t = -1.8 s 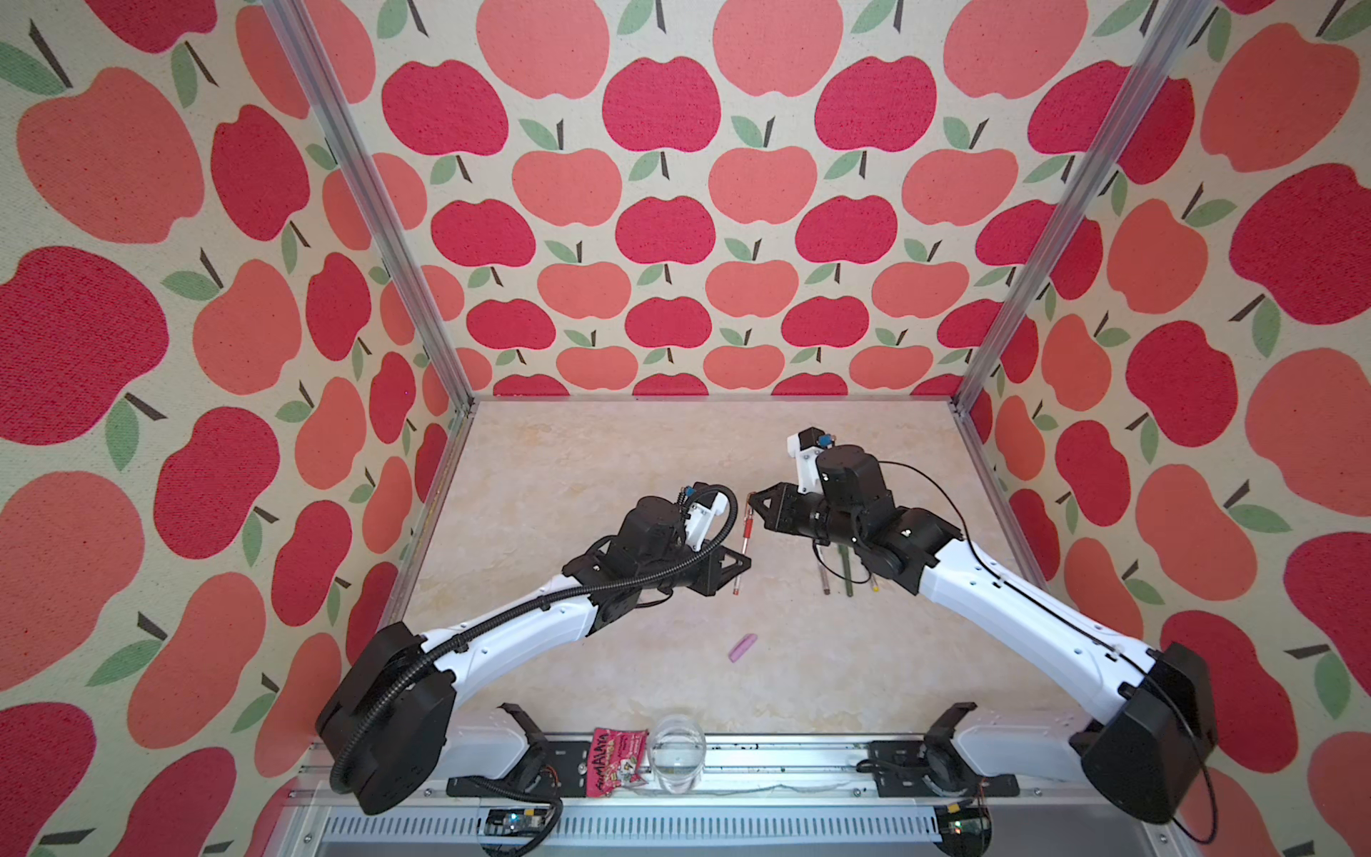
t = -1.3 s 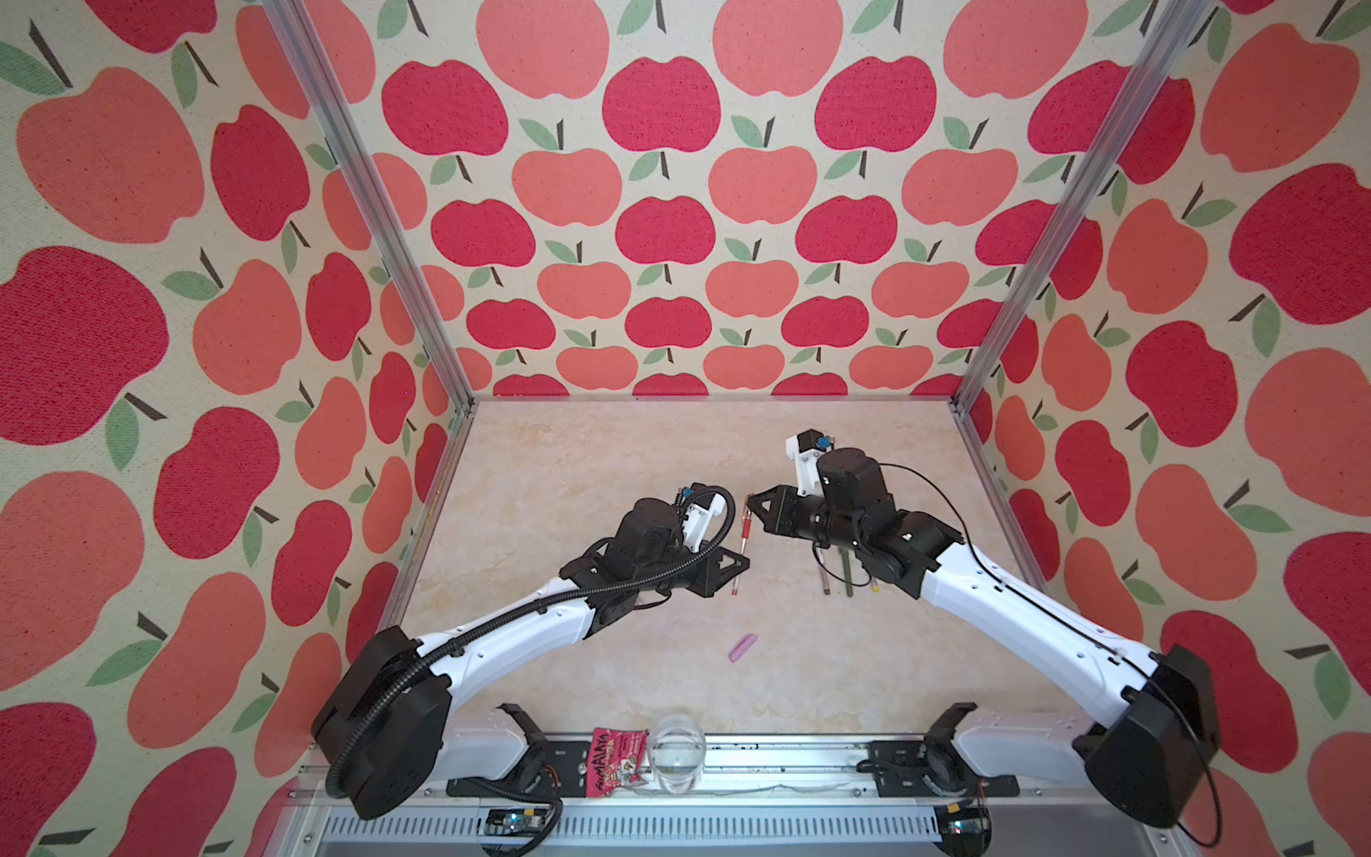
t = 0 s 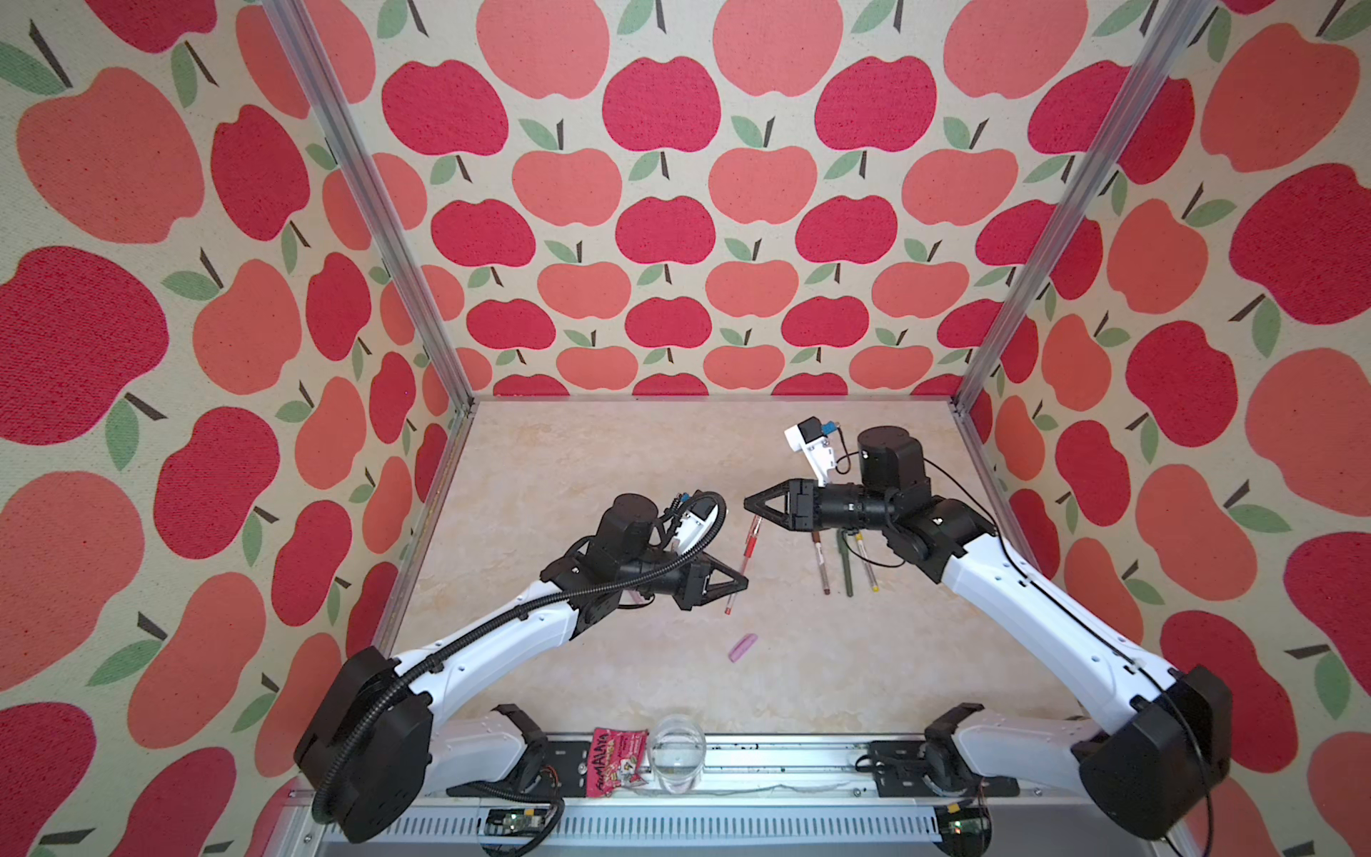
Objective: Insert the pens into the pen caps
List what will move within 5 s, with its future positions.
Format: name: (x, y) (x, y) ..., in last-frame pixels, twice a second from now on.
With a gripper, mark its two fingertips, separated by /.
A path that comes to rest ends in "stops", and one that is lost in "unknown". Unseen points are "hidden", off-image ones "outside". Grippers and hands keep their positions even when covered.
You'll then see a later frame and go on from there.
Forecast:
red pen: (743, 566) (746, 563) (747, 557) (745, 544) (741, 535) (737, 532) (733, 540) (736, 551) (756, 558) (779, 564) (794, 563)
robot's left gripper: (744, 582)/(746, 584) (747, 575)/(749, 577) (747, 570)/(749, 572) (747, 552)/(749, 554) (742, 540)/(744, 541) (744, 533)/(746, 535) (736, 565)/(738, 567) (739, 567)/(743, 567) (761, 579)/(766, 578) (786, 586)/(790, 585) (799, 581)/(804, 580)
robot's right gripper: (746, 503)/(755, 503) (746, 507)/(750, 507) (745, 509)/(748, 509) (741, 494)/(743, 494) (737, 485)/(740, 485) (741, 476)/(744, 476) (762, 461)/(775, 460) (841, 464)/(870, 466) (874, 474)/(907, 481) (882, 475)/(915, 483) (885, 479)/(918, 486)

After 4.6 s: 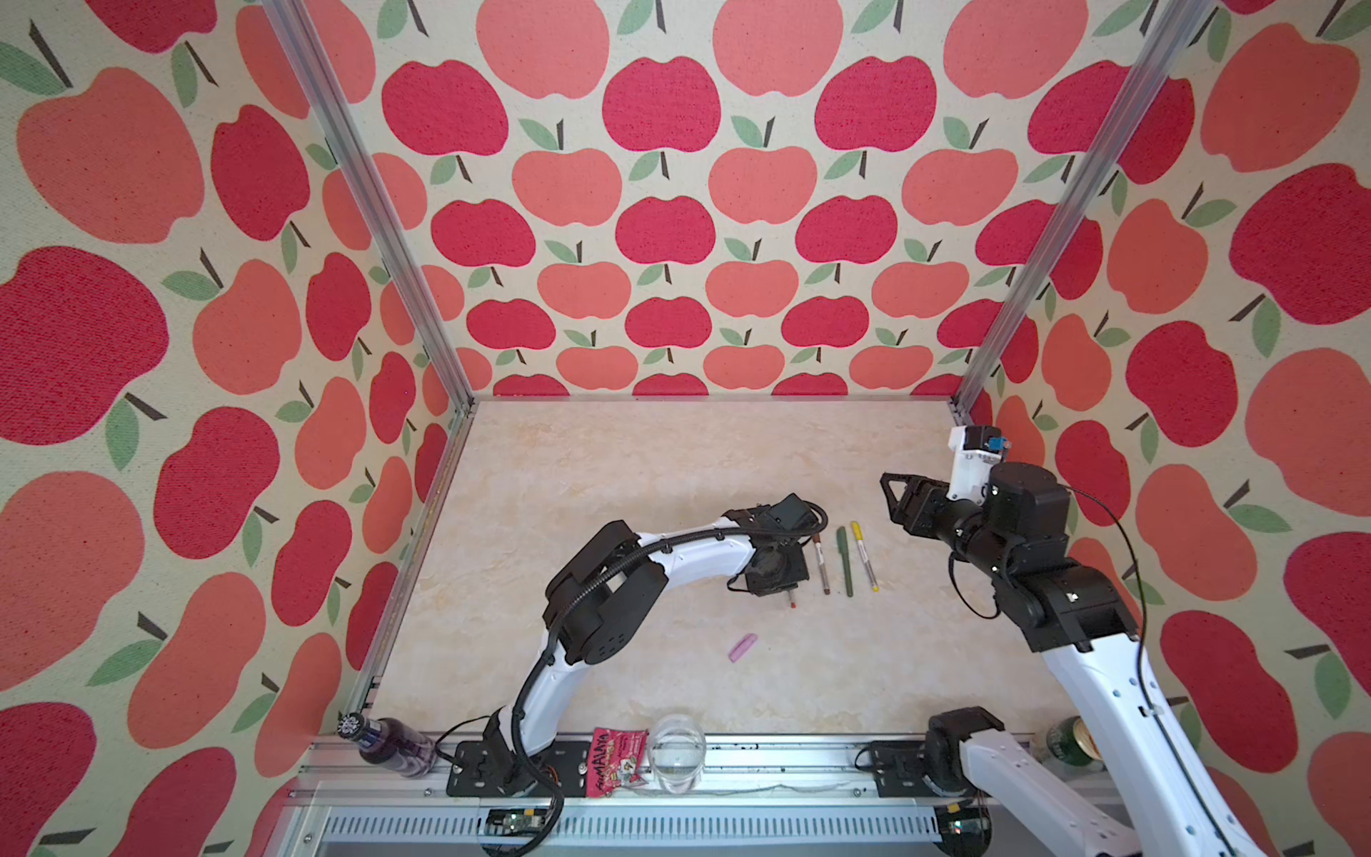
pink pen: hidden hidden hidden hidden (621, 574) (621, 574) (621, 574) (624, 572) (641, 556) (681, 530) (712, 521)
robot's left gripper: (788, 585)/(793, 584) (801, 580)/(806, 578) (799, 580)/(809, 577) (791, 555)/(810, 554) (630, 518)/(658, 507) (598, 582)/(622, 565) (613, 589)/(633, 577) (625, 586)/(638, 580) (634, 580)/(639, 578) (679, 521)/(683, 520) (713, 529)/(715, 528)
robot's right gripper: (884, 477)/(917, 485) (885, 479)/(918, 486) (891, 480)/(924, 488) (888, 482)/(920, 489) (812, 528)/(842, 528) (773, 570)/(805, 565) (772, 568)/(804, 563) (776, 563)/(809, 558) (794, 552)/(827, 550) (806, 501)/(829, 513) (742, 495)/(758, 503)

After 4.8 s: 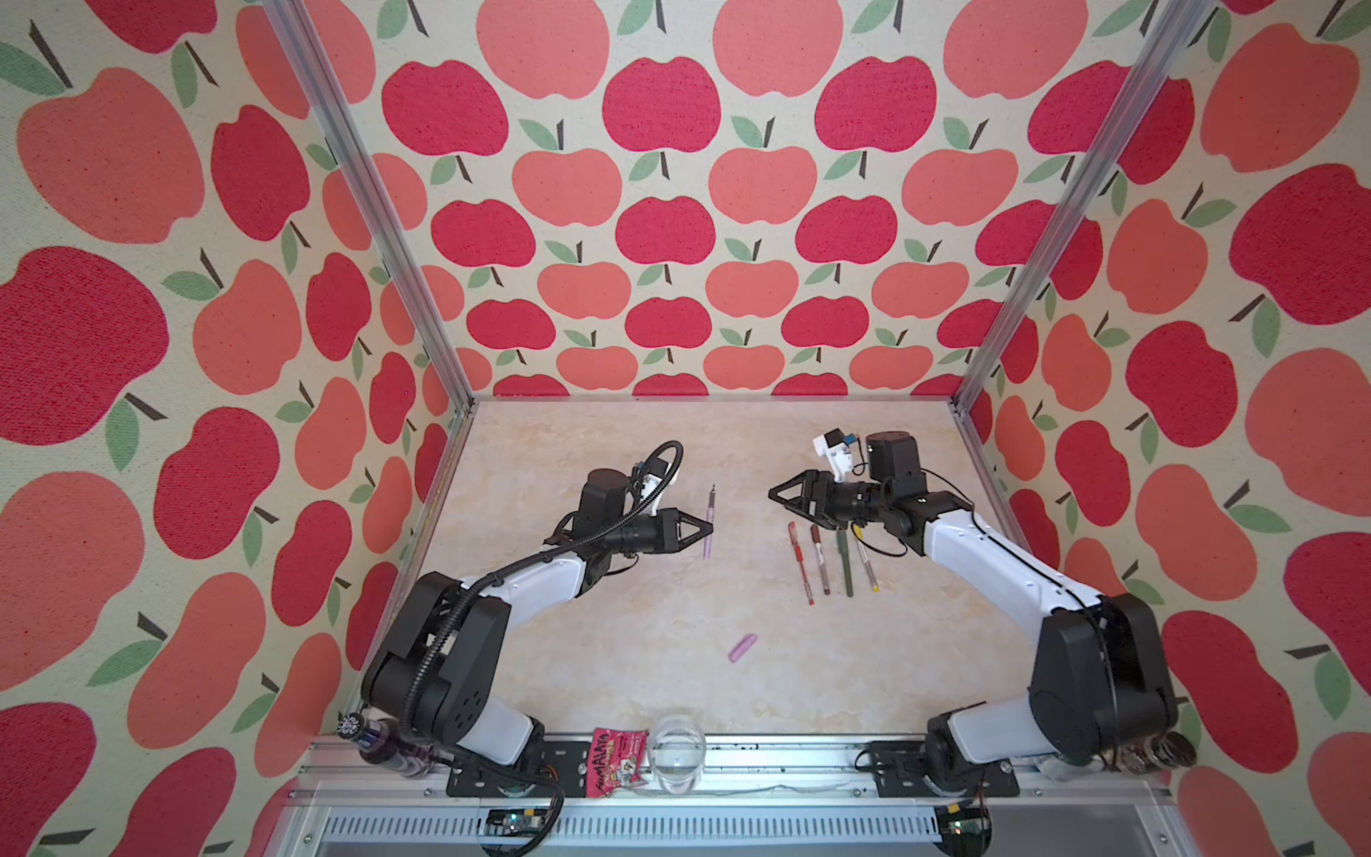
pink pen: (709, 521) (716, 522) (720, 529) (717, 522) (720, 526) (711, 532) (689, 544) (667, 556) stops
robot's left gripper: (708, 529)/(711, 528) (715, 527)/(717, 526) (719, 536)/(721, 535) (716, 526)/(718, 526) (717, 537)/(726, 538) (720, 538)/(723, 538) (691, 536)/(695, 536) (665, 576)/(669, 575) (662, 585)/(665, 584) stops
robot's right gripper: (770, 494)/(786, 505) (725, 496)/(741, 502) (706, 501)/(717, 503) (704, 510)/(708, 510) (706, 506)/(709, 506) (704, 507)/(707, 507) (735, 517)/(757, 518) (732, 630)/(761, 628) (721, 644)/(747, 644) (722, 643)/(747, 644) (729, 653)/(753, 653)

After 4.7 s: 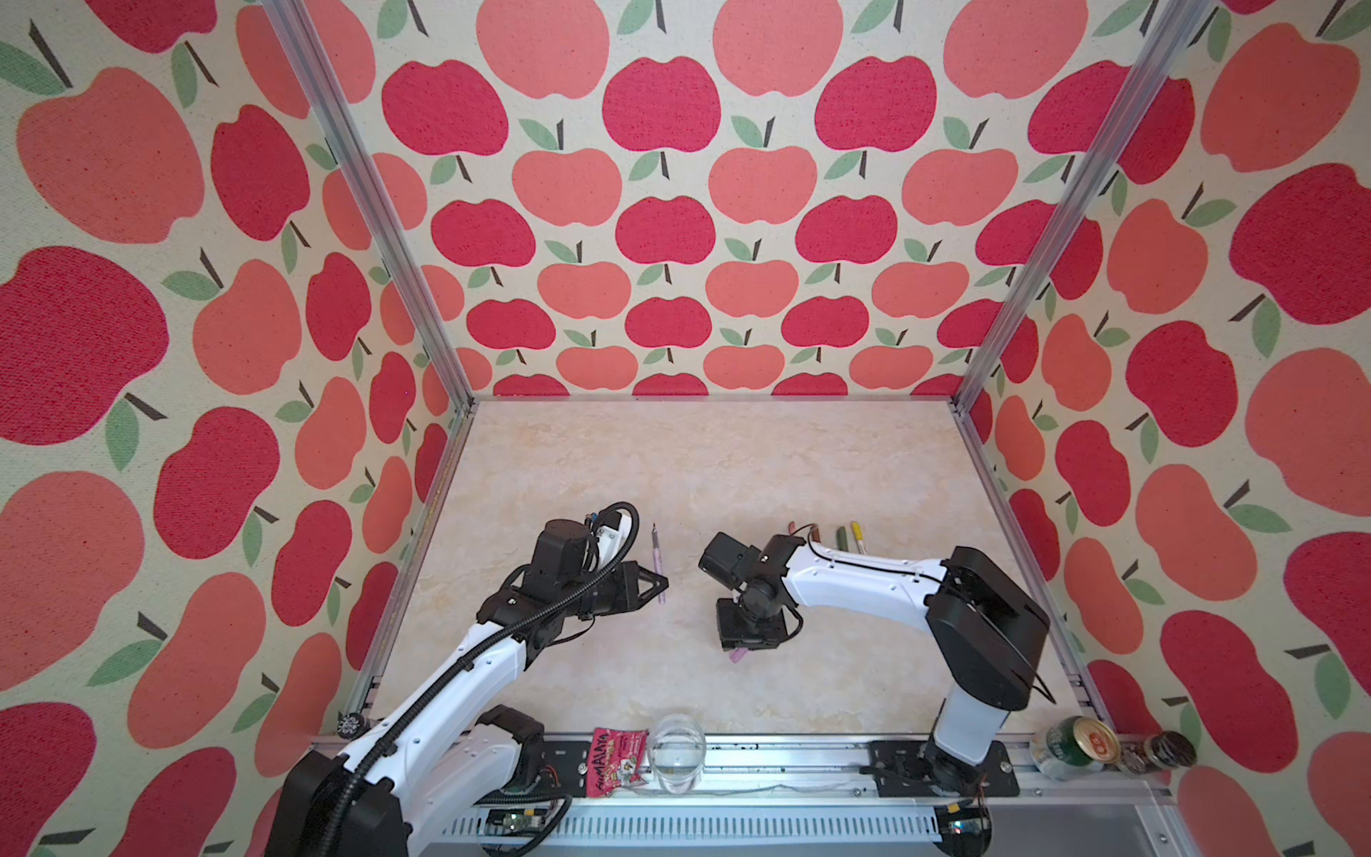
pink pen: (658, 561) (662, 564) (666, 567) (671, 570) (695, 575) (722, 580) stops
pink pen cap: (741, 647) (740, 641) (738, 636) (737, 630) hidden (735, 488) (729, 494) stops
robot's left gripper: (662, 585)/(666, 584) (667, 588)/(671, 588) (670, 590)/(674, 589) (674, 592)/(678, 591) (696, 599)/(700, 599) (721, 603)/(725, 603) (722, 597)/(726, 598) stops
robot's right gripper: (725, 647)/(750, 647) (729, 651)/(751, 651) (734, 645)/(742, 644) (731, 631)/(738, 630) (751, 543)/(757, 544) (723, 500)/(728, 502) (722, 504)/(727, 505) (722, 516)/(728, 517) stops

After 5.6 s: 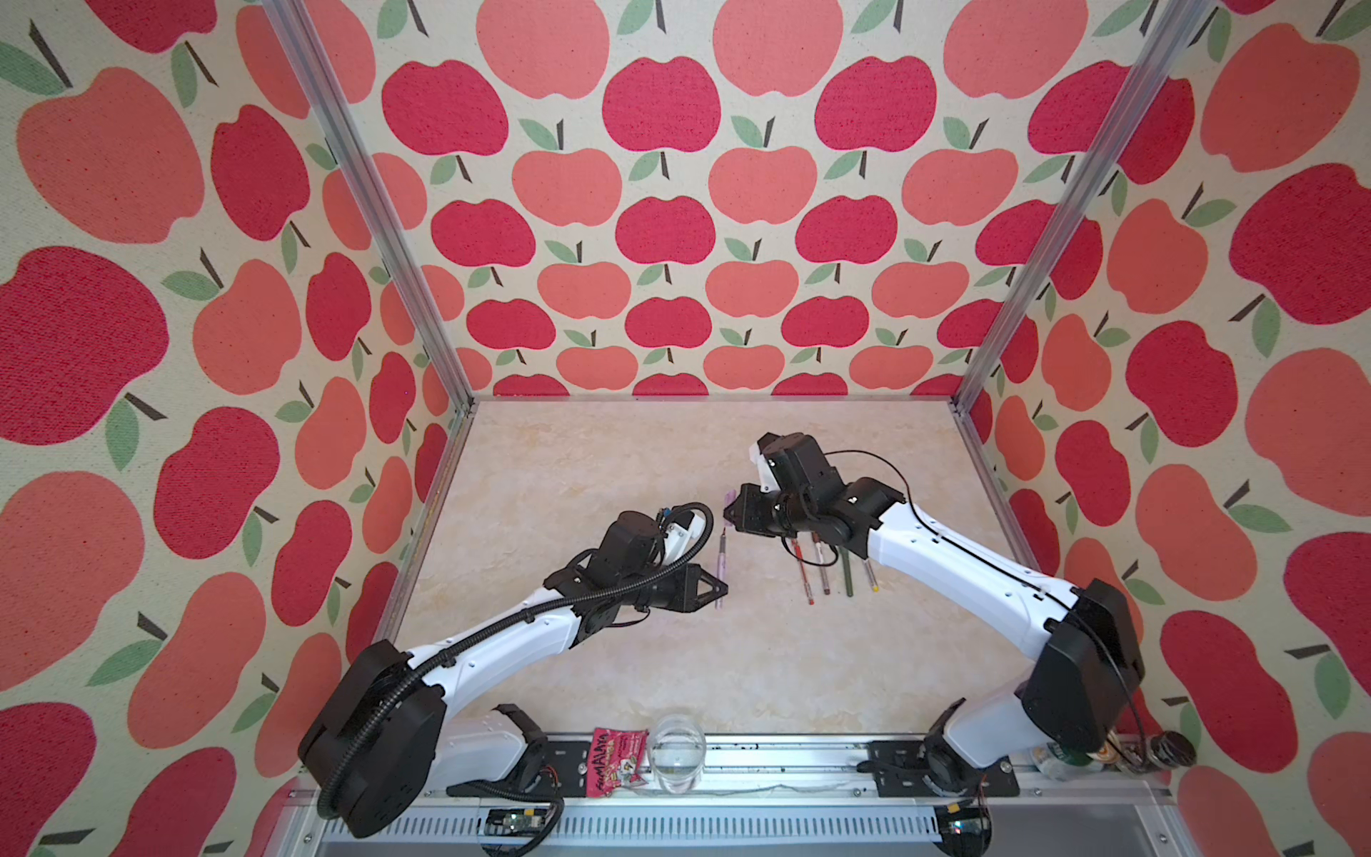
pink pen cap: (730, 501) (730, 501) (728, 503) (724, 508) (721, 524) (716, 533) (710, 532) (707, 533) (718, 546) (720, 541) (721, 530)
robot's right gripper: (726, 513)/(732, 514) (726, 512)/(732, 514) (725, 513)/(730, 514) (719, 518)/(725, 519) (720, 529)/(726, 529) (713, 538)/(719, 538) (708, 538)/(713, 538) (715, 519)/(742, 518) (711, 531)/(726, 528) (710, 535)/(713, 535) (707, 518)/(710, 517)

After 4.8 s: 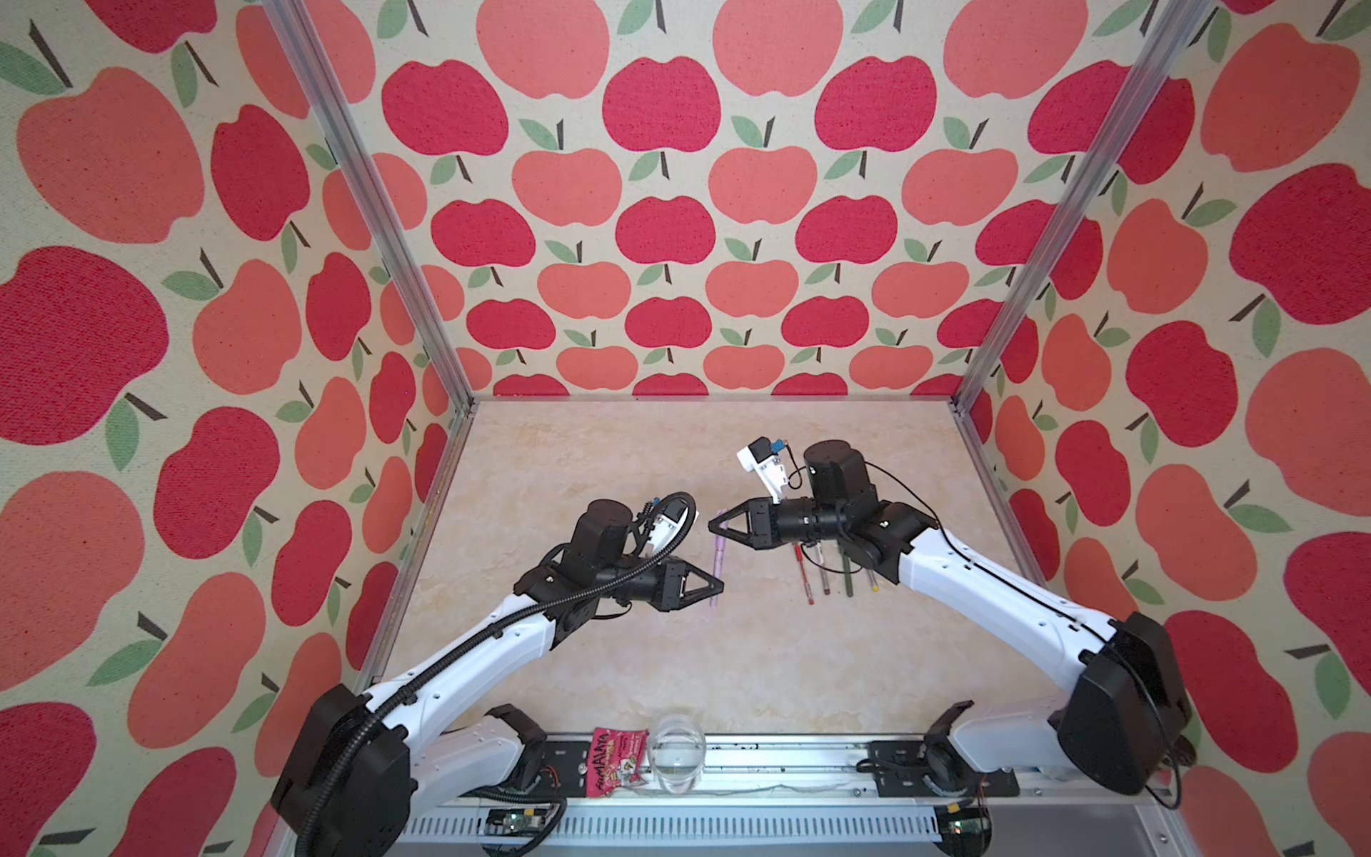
pink pen: (718, 568) (715, 550) (712, 533) (711, 522) (722, 538) (733, 554) stops
pink pen cap: (722, 538) (720, 518) (719, 498) (719, 486) (725, 508) (731, 529) (729, 538) stops
robot's left gripper: (718, 583)/(721, 584) (714, 549)/(717, 550) (714, 535)/(716, 536) (711, 523)/(713, 524) (714, 526)/(717, 527) (734, 569)/(738, 568) (734, 574)/(740, 572) (729, 575)/(747, 569) (705, 553)/(729, 546) (694, 557)/(718, 550) (693, 549)/(718, 542)
robot's right gripper: (710, 529)/(713, 528) (705, 501)/(708, 500) (706, 491)/(710, 489) (708, 478)/(713, 477) (745, 480)/(758, 480) (800, 514)/(819, 516) (810, 539)/(828, 538) (804, 551)/(822, 549) (798, 569)/(813, 566) (795, 562)/(803, 559) (795, 561)/(800, 560)

